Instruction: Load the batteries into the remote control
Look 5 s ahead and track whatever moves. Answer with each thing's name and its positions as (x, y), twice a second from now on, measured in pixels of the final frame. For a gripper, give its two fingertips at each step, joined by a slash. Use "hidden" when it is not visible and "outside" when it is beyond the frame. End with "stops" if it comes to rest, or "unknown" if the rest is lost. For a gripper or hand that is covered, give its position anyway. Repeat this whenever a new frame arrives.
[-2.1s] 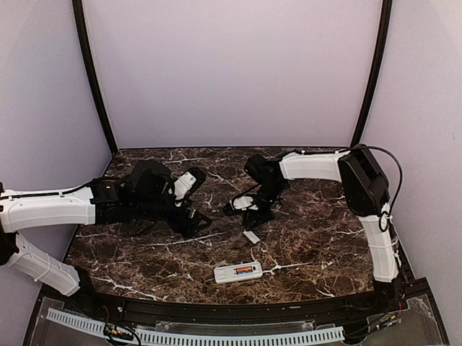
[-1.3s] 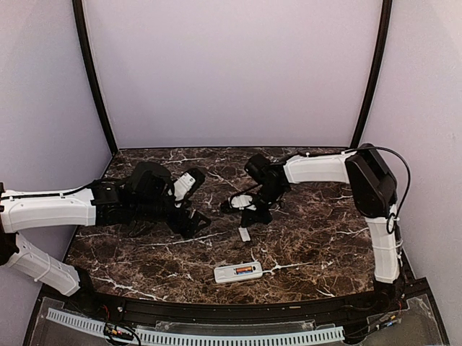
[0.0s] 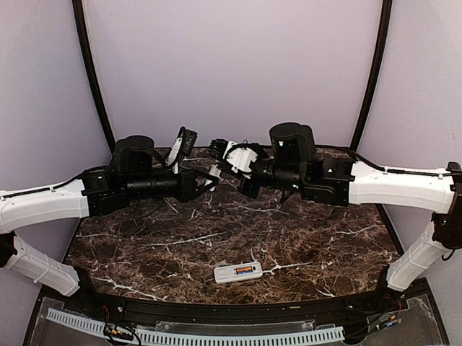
white battery cover: (214, 177) (210, 168) (222, 176) (233, 192) (237, 196) (235, 194) (234, 193) (241, 213) (249, 237) (250, 253) (246, 263)
robot's left gripper: (215, 180)/(217, 181) (208, 174)/(208, 174) (214, 172)/(215, 173) (238, 196)/(238, 196) (236, 192)/(236, 193) (235, 190)/(235, 191) (234, 189)/(234, 190) (226, 178)/(229, 195) (195, 178)/(210, 206) (182, 242)/(198, 252) (177, 238)/(193, 249)
robot's right gripper: (219, 167)/(219, 167) (219, 168)/(230, 150) (228, 178)/(241, 166) (233, 180)/(246, 176) (240, 215)/(246, 191) (235, 208)/(238, 193) (236, 200)/(237, 192) (240, 203)/(241, 195) (260, 235)/(261, 228) (256, 273)/(255, 266) (248, 268)/(247, 262)

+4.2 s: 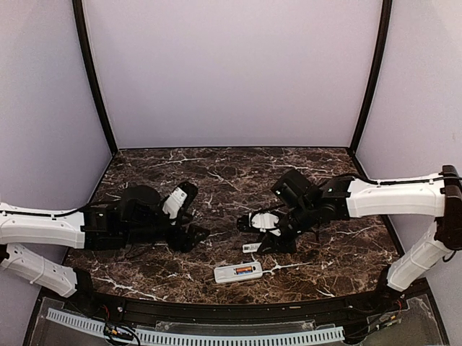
white battery cover: (253, 247) (248, 257) (244, 267) stops
robot's left gripper: (194, 218)/(209, 233) (179, 239)/(195, 250) (177, 237)/(193, 248) (178, 237)/(194, 248) (177, 236)/(194, 248) (177, 235)/(193, 247) (177, 235)/(193, 247) (176, 235)/(192, 247) (176, 235)/(192, 247) (175, 235)/(191, 248) (186, 236)/(201, 255)
robot's right gripper: (258, 253)/(258, 246) (248, 268)/(247, 262) (249, 269)/(248, 263) (249, 271)/(248, 265) (248, 271)/(247, 265) (249, 272)/(248, 266) (249, 273)/(248, 267) (249, 275)/(248, 266) (249, 276)/(248, 265) (247, 275)/(246, 263) (243, 263)/(244, 250)

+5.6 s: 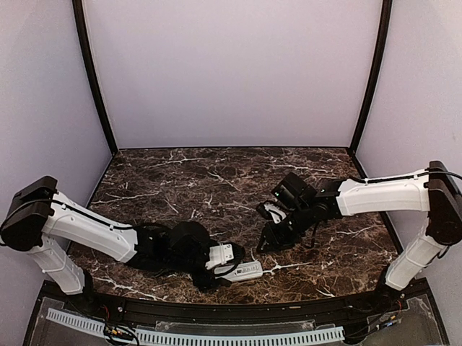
robot's left gripper: (226, 258)/(230, 283) (245, 259)/(247, 279) (247, 260)/(250, 276) (247, 263)/(248, 276) (247, 263)/(249, 276) (246, 260)/(248, 277) (240, 255)/(242, 278) (220, 263)/(221, 287) (219, 267)/(221, 287) (222, 269)/(224, 285) (223, 269)/(224, 284)
robot's right gripper: (258, 251)/(266, 250) (256, 262)/(261, 262) (257, 268)/(261, 268) (256, 268)/(258, 268) (257, 268)/(257, 268) (256, 268)/(260, 269) (257, 267)/(262, 267) (256, 265)/(260, 265) (256, 266)/(259, 266) (255, 267)/(256, 267) (253, 267)/(253, 267)

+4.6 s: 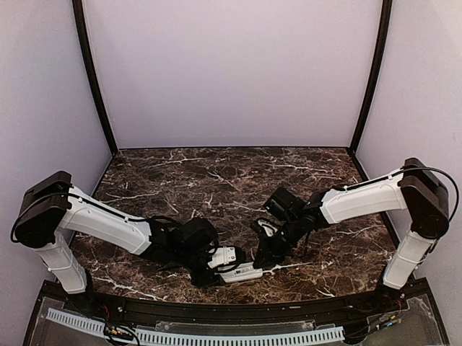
white battery cover: (245, 270) (246, 275) (247, 281) hidden hidden hidden hidden hidden hidden hidden hidden
robot's left gripper: (222, 269)/(224, 285) (223, 269)/(224, 284) (228, 263)/(230, 281) (224, 242)/(232, 261) (184, 210)/(202, 222) (178, 211)/(196, 223) (179, 212)/(197, 223) (181, 212)/(198, 224) (181, 212)/(198, 224) (181, 212)/(198, 224) (184, 214)/(200, 226)
robot's right gripper: (255, 267)/(256, 267) (253, 267)/(253, 267) (255, 265)/(256, 265) (243, 237)/(248, 229) (254, 301)/(235, 290) (256, 294)/(236, 290) (258, 286)/(240, 283) (258, 284)/(242, 281) (256, 282)/(244, 280) (249, 283)/(242, 280) (244, 279)/(239, 274)

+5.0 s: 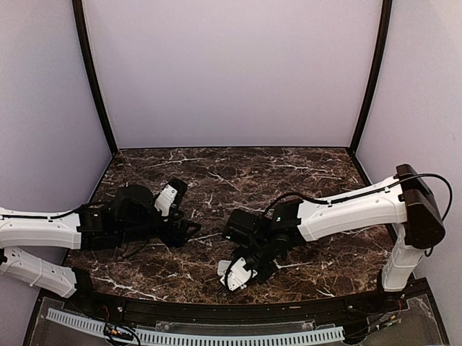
white battery cover: hidden (205, 181) (175, 161) (171, 161) (171, 161) (171, 161) (171, 161) hidden (173, 167) (172, 167) (174, 170)
robot's left gripper: (184, 215)/(200, 226) (207, 228)/(220, 234) (172, 184)/(191, 186) (138, 138)/(162, 133) (155, 135)/(173, 134) (153, 139)/(167, 149) (163, 145)/(174, 159) (178, 159)/(186, 174) (165, 144)/(179, 145) (165, 163)/(173, 161) (166, 169)/(171, 169)
robot's right gripper: (244, 279)/(239, 273) (240, 257)/(239, 251) (236, 233)/(238, 220) (249, 204)/(260, 190) (256, 207)/(270, 198) (248, 207)/(262, 199) (251, 206)/(266, 197) (258, 198)/(273, 190) stops

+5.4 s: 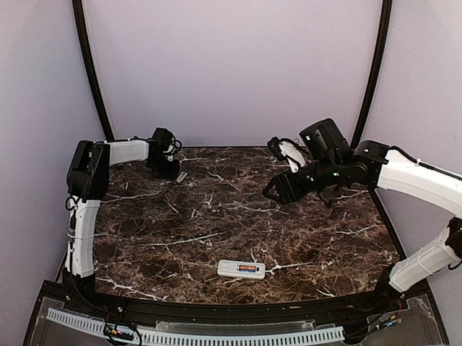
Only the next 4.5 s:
white battery cover: (182, 177) hidden hidden hidden hidden (185, 185) (210, 162) (217, 156) (220, 155) (225, 168)
robot's left gripper: (173, 178)/(177, 178) (177, 191)/(184, 192) (167, 177)/(186, 180) (171, 180)/(184, 182) (178, 180)/(183, 181) (179, 188)/(184, 189) (206, 166)/(211, 169) (215, 162)/(221, 166) (215, 161)/(221, 165) (219, 173)/(235, 191)
robot's right gripper: (264, 194)/(278, 186) (267, 194)/(281, 186) (269, 195)/(284, 187) (269, 195)/(284, 187) (269, 195)/(284, 187) (269, 194)/(284, 188) (251, 161)/(263, 163) (225, 152)/(235, 153) (220, 155)/(223, 155) (216, 165)/(217, 164)

